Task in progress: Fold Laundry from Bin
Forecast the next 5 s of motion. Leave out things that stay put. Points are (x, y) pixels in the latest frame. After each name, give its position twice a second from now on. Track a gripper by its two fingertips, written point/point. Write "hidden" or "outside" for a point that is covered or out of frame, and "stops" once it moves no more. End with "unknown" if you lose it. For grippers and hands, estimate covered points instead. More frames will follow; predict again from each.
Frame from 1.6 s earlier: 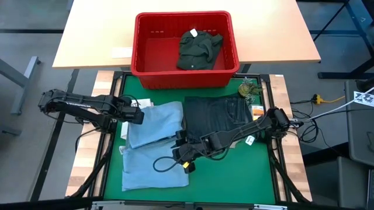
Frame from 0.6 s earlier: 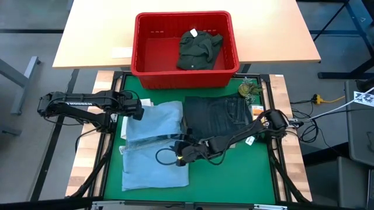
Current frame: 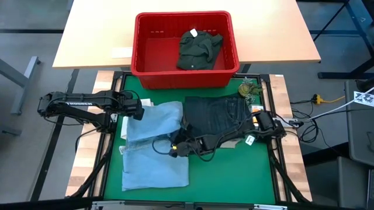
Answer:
left gripper: (129, 118)/(131, 118) (129, 118)/(131, 118) (129, 118)/(131, 118) (128, 119)/(131, 118) (127, 120)/(133, 119) (126, 121)/(133, 120) (125, 121)/(132, 119) (127, 120)/(135, 117) (132, 131)/(139, 127) (133, 140)/(140, 135) (130, 141)/(137, 137)

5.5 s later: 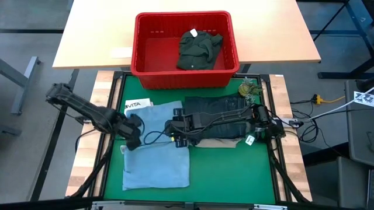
left gripper: (127, 141)/(135, 138) (128, 124)/(136, 120) (130, 122)/(137, 120) (131, 120)/(138, 117) (132, 121)/(139, 117) (132, 133)/(139, 129) (130, 142)/(137, 137) (128, 145)/(136, 140) (126, 149)/(134, 145) (127, 161)/(135, 161) (125, 174)/(134, 178)
right gripper: (174, 128)/(182, 130) (171, 116)/(178, 116) (172, 118)/(179, 118) (173, 117)/(180, 117) (176, 118)/(184, 119) (177, 129)/(184, 131) (175, 135)/(182, 137) (175, 136)/(183, 138) (176, 145)/(184, 147) (179, 166)/(187, 170) (180, 184)/(189, 189)

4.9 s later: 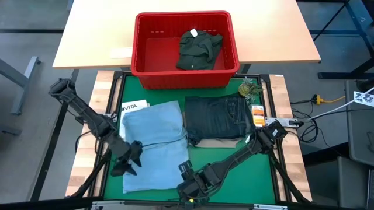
white tote bag: (137, 128) (137, 128) (137, 128) (137, 126) (137, 125) (138, 124) (138, 124) (138, 127) (137, 132) (137, 139) (137, 142)
left gripper: (127, 170)/(136, 173) (119, 186)/(126, 192) (117, 187)/(126, 191) (119, 183)/(129, 187) (120, 183)/(129, 186) (121, 181)/(129, 185) (125, 182)/(127, 183) (124, 183)/(126, 184) (124, 178)/(126, 179) (125, 170)/(127, 171) (126, 157)/(128, 157)
right gripper: (181, 184)/(189, 188) (179, 187)/(188, 191) (179, 187)/(188, 192) (179, 185)/(188, 190) (178, 182)/(187, 187) (179, 181)/(186, 185) (181, 181)/(183, 183) (179, 182)/(181, 183) (179, 177)/(181, 178) (181, 169)/(182, 170) (178, 150)/(180, 150)

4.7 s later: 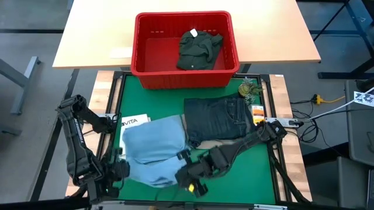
light blue jeans: (155, 151) (156, 143) (156, 136) (155, 132) (154, 131) (154, 131) (154, 131) (151, 128) stops
white tote bag: (137, 142) (137, 142) (138, 140) (137, 137) (137, 136) (137, 135) (137, 135) (135, 134) stops
left gripper: (125, 167)/(127, 168) (127, 150)/(128, 150) (129, 136)/(130, 134) (128, 134)/(129, 133) (127, 134)/(129, 133) (127, 133)/(129, 132) (126, 132)/(129, 131) (126, 128)/(128, 126) (129, 121)/(131, 119) (133, 114)/(134, 113) (133, 110)/(137, 109)
right gripper: (181, 166)/(183, 167) (177, 139)/(178, 140) (172, 116)/(174, 116) (168, 111)/(170, 112) (167, 109)/(169, 110) (168, 109)/(170, 110) (169, 110)/(171, 110) (169, 117)/(172, 117) (171, 119)/(175, 119) (173, 120)/(178, 121) (172, 119)/(178, 121)

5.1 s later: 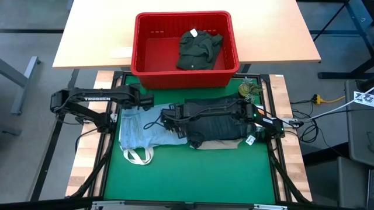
left gripper: (133, 109)/(138, 108) (134, 120)/(140, 115) (134, 128)/(140, 123) (133, 136)/(139, 131) (133, 139)/(139, 133) (136, 133)/(142, 128) (139, 128)/(144, 123) (139, 127)/(144, 122) (141, 127)/(147, 122) (136, 140)/(143, 135) (133, 145)/(140, 141)
right gripper: (171, 119)/(178, 121) (172, 128)/(179, 130) (172, 130)/(179, 133) (173, 132)/(180, 135) (173, 130)/(180, 133) (173, 121)/(180, 123) (173, 113)/(180, 113) (174, 111)/(181, 111) (175, 108)/(182, 108) (174, 118)/(181, 119) (174, 127)/(181, 128)

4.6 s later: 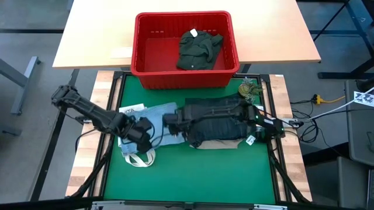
left gripper: (134, 143)/(141, 138) (133, 146)/(140, 142) (131, 149)/(139, 145) (130, 152)/(138, 148) (130, 152)/(138, 148) (130, 151)/(137, 148) (131, 149)/(135, 148) (131, 148)/(133, 147) (131, 146)/(133, 145) (132, 144)/(133, 143) (132, 142)/(133, 142)
right gripper: (174, 121)/(181, 122) (174, 128)/(182, 130) (174, 135)/(182, 137) (174, 141)/(182, 145) (174, 141)/(182, 144) (174, 140)/(181, 142) (175, 138)/(180, 140) (176, 137)/(178, 138) stops

